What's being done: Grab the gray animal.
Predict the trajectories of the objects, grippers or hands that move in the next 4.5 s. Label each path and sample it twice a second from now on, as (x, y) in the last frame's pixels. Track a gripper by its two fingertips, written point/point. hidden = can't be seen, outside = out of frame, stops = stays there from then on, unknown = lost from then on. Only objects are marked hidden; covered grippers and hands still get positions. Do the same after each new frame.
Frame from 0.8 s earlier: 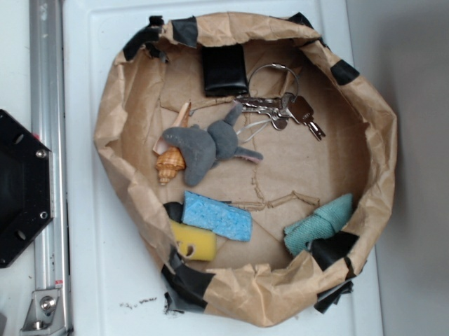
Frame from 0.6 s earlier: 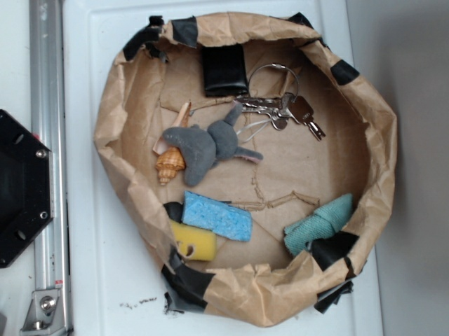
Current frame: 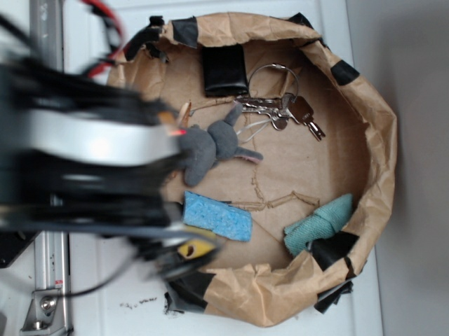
gray plush bunny: (206, 146) (206, 144) (204, 135) (202, 126) (201, 118) (201, 118) (201, 118) (204, 120) (219, 132) (234, 143)
orange seashell: (171, 149) (171, 149) hidden hidden hidden hidden hidden (175, 155) (178, 157) (181, 160)
robot's right gripper: (124, 141)/(158, 223) (215, 147)/(253, 201) (207, 131)/(233, 178) (194, 131)/(206, 155) (182, 129)/(191, 146) (185, 126)/(199, 157) (176, 101)/(210, 158) (185, 98)/(221, 146) (192, 106)/(223, 148) (201, 113)/(226, 153)

